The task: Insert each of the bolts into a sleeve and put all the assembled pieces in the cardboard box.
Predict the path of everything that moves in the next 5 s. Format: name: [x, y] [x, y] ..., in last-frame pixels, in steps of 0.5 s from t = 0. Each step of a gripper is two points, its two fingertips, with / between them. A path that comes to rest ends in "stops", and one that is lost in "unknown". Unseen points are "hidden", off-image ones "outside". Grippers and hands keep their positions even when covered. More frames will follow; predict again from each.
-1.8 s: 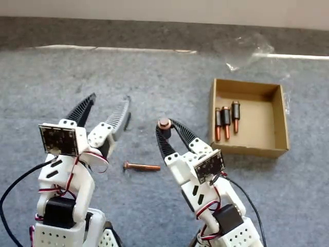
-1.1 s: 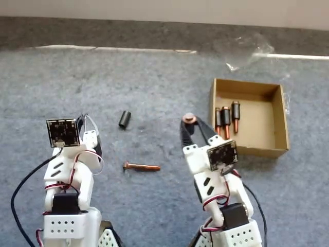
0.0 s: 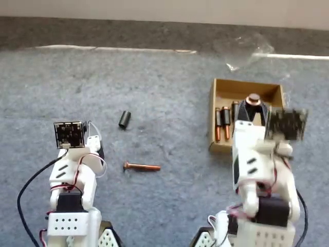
copper bolt with black sleeve: [251, 109] hidden hidden hidden [245, 126] stops
left gripper: [85, 121]/[89, 121] [85, 119]/[89, 119] [85, 120]/[89, 119] [84, 120]/[88, 119] [84, 120]/[88, 119] [84, 120]/[88, 119] [80, 119]/[84, 119] [77, 120]/[81, 120] [60, 123]/[64, 122] stops
right gripper: [244, 102]/[260, 103] [245, 110]/[257, 111] [242, 112]/[255, 114] [239, 114]/[253, 116] [236, 116]/[250, 119] [223, 98]/[240, 100] [195, 82]/[216, 82] [144, 106]/[162, 103] [122, 109]/[138, 107] [119, 113]/[134, 114] [119, 116]/[133, 119]

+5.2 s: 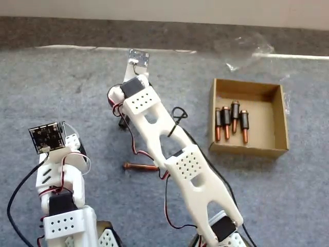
black sleeve: [125, 119] [125, 120] [125, 120] [127, 119] [131, 115] [150, 107] [160, 108] [167, 113] [173, 117] [178, 128] hidden
right gripper: [118, 117]/[133, 120] [119, 117]/[132, 121] [121, 118]/[131, 121] [123, 117]/[132, 119] [127, 114]/[135, 115] [146, 105]/[155, 105] [155, 107]/[165, 106] [162, 112]/[171, 110] [168, 116]/[178, 114] [172, 128]/[182, 125] [175, 140]/[184, 136]

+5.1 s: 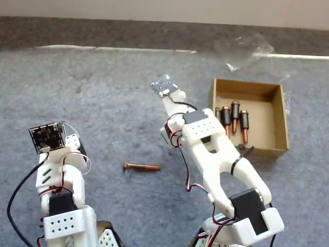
right gripper: [176, 143]/[184, 138] [175, 151]/[183, 147] [175, 151]/[183, 147] [175, 151]/[183, 147] [175, 151]/[183, 147] [175, 151]/[183, 147] [175, 151]/[183, 147] [174, 152]/[182, 147] [173, 152]/[181, 148] [173, 145]/[181, 141] [171, 145]/[180, 140]

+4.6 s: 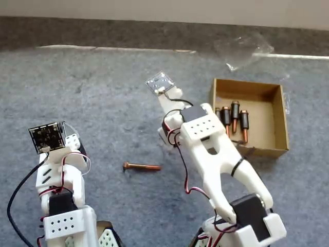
black sleeve: hidden hidden [172, 146] [172, 146] [173, 147] hidden hidden [176, 131] [189, 136] [205, 142] [206, 142]
left gripper: [60, 123]/[64, 122] [60, 123]/[64, 122] [60, 123]/[64, 122] [60, 123]/[64, 122] [60, 123]/[64, 122] [60, 123]/[64, 122] [60, 123]/[64, 122] [60, 123]/[64, 122] [68, 130]/[72, 129] [79, 138]/[83, 138] [90, 141]/[94, 143]
right gripper: [173, 144]/[181, 139] [171, 145]/[179, 141] [169, 147]/[177, 143] [168, 148]/[177, 144] [169, 149]/[177, 144] [170, 149]/[178, 144] [171, 143]/[179, 139] [172, 135]/[181, 130] [184, 138]/[194, 134] [199, 144]/[211, 142] [200, 143]/[212, 142]

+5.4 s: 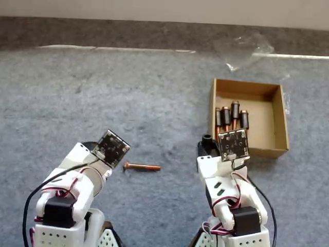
left gripper: [100, 144]/[103, 147] [110, 154]/[113, 156] [119, 161]/[123, 163] [124, 165]/[128, 165] [125, 166]/[132, 164] [126, 168]/[135, 162] [127, 169]/[138, 160] [129, 169]/[139, 158] [129, 168]/[139, 156] stops

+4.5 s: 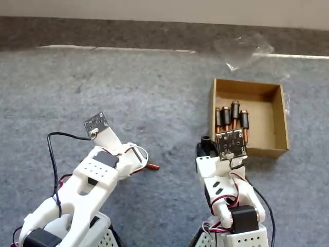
copper bolt: [141, 164] [141, 163] [141, 163] [141, 164] [137, 167] [125, 164] [116, 161] stops
left gripper: [129, 168]/[139, 156] [128, 167]/[139, 155] [128, 166]/[138, 155] [130, 164]/[138, 156] [130, 161]/[136, 158] [122, 156]/[128, 156] [116, 153]/[122, 155] [114, 152]/[121, 155] [114, 152]/[121, 156] [114, 152]/[122, 156] [116, 149]/[126, 154]

